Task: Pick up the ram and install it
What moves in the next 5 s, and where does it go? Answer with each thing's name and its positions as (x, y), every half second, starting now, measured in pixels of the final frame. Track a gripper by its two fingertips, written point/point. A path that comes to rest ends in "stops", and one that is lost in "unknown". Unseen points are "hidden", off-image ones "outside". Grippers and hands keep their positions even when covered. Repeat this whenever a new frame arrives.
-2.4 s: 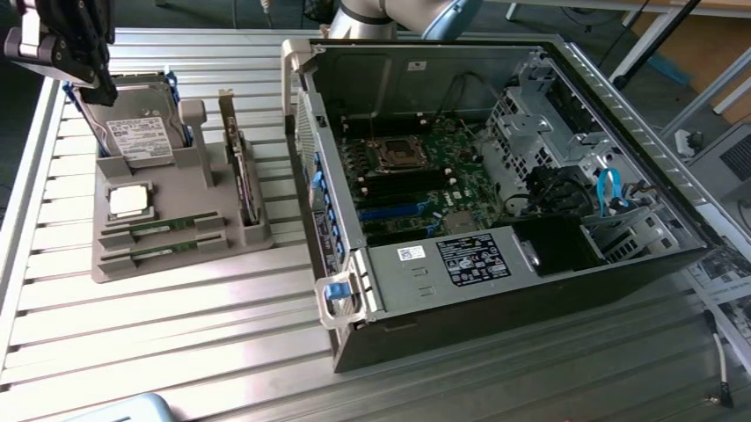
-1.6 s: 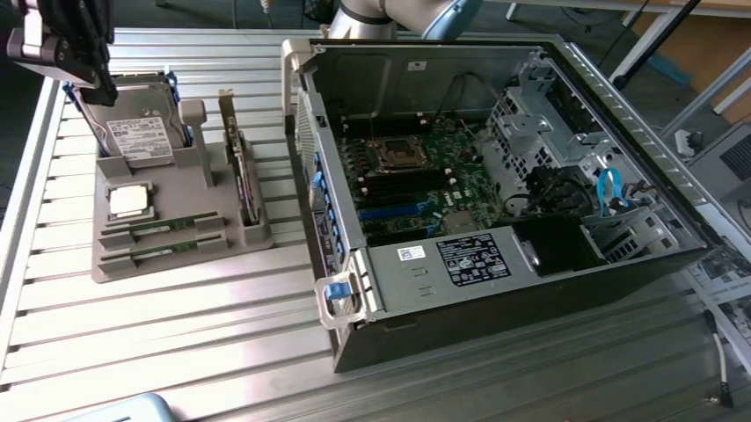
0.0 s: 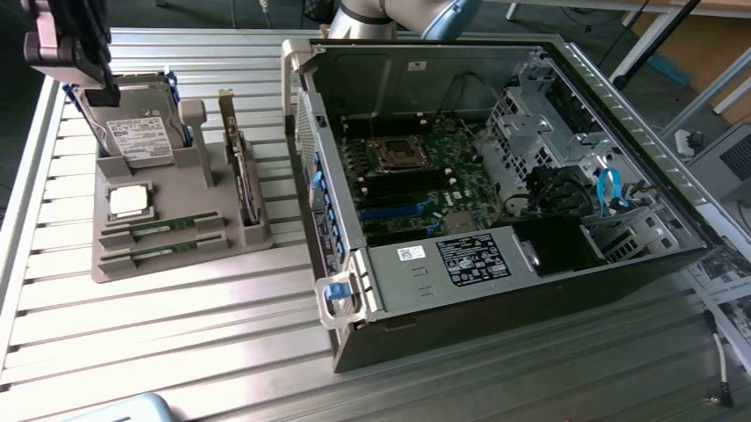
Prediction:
black robot gripper: (103, 105)/(110, 101) (106, 106)/(112, 101) (108, 106)/(114, 101) (110, 107)/(115, 101) (112, 107)/(117, 101) (113, 107)/(117, 101) (113, 108)/(118, 102) (114, 109)/(119, 103) (117, 117)/(122, 110) (120, 124)/(124, 117) (123, 131)/(127, 124)

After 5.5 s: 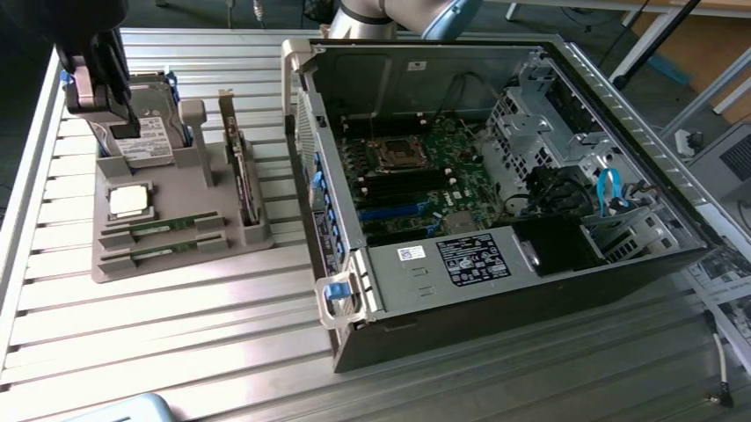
black robot gripper: (126, 138)/(129, 131) (126, 140)/(129, 133) (126, 142)/(129, 134) (126, 143)/(129, 135) (125, 144)/(129, 137) (125, 148)/(128, 141) (125, 150)/(128, 143) (125, 152)/(129, 145) (125, 153)/(129, 146) (127, 157)/(131, 150) (130, 162)/(133, 155)

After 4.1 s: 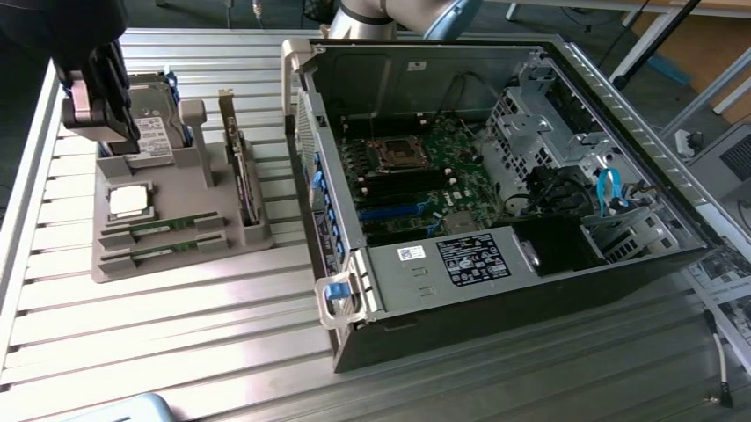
black robot gripper: (126, 154)/(129, 147) (128, 158)/(131, 151) (130, 163)/(133, 156) (133, 168)/(135, 161) (134, 171)/(137, 164) (136, 175)/(138, 167) (138, 178)/(140, 171) (139, 181)/(141, 174) (140, 184)/(142, 177) (141, 187)/(143, 180) (142, 190)/(144, 183)

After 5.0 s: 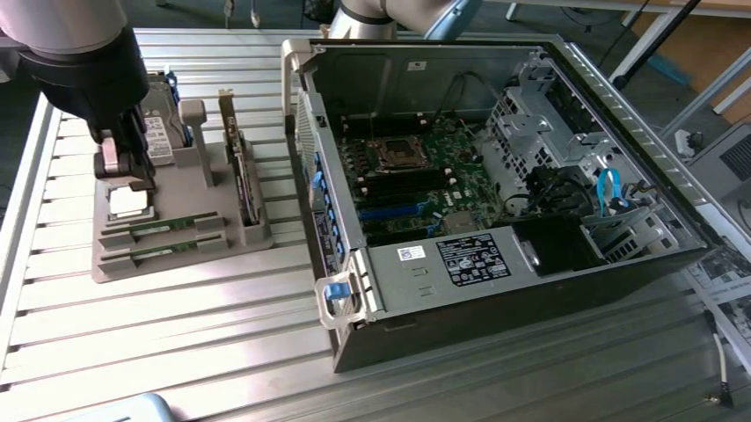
black robot gripper: (142, 190)/(144, 183) (143, 193)/(146, 186) (145, 195)/(148, 188) (147, 198)/(149, 191) (148, 201)/(150, 194) (149, 204)/(152, 197) (151, 206)/(153, 199) (151, 208)/(154, 201) stops

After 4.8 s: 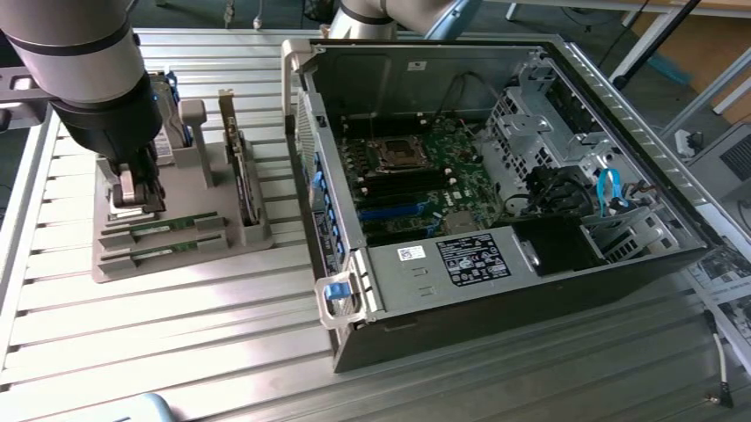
black robot gripper: (153, 212)/(155, 205) (153, 214)/(155, 207) (153, 216)/(155, 209) (153, 219)/(155, 212) (152, 222)/(154, 215) (151, 224)/(154, 217) (151, 227)/(154, 220) (151, 229)/(154, 222) (152, 232)/(154, 224) stops

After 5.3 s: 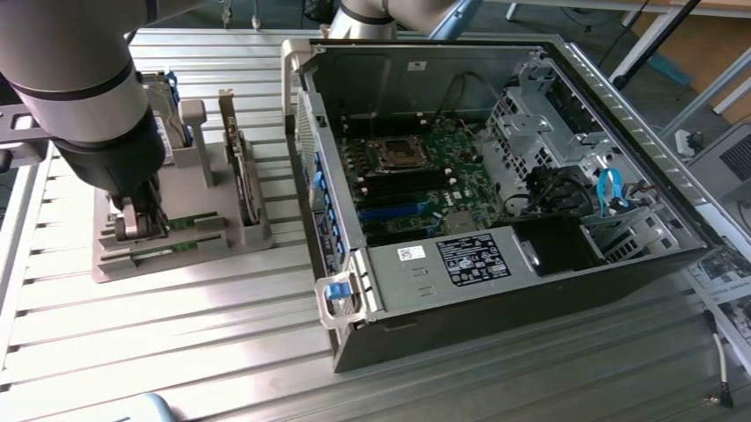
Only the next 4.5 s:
black robot gripper: (155, 237)/(157, 230) (156, 238)/(158, 231) (158, 237)/(160, 230) (162, 237)/(164, 230) (169, 236)/(171, 229) (171, 236)/(174, 229) stops

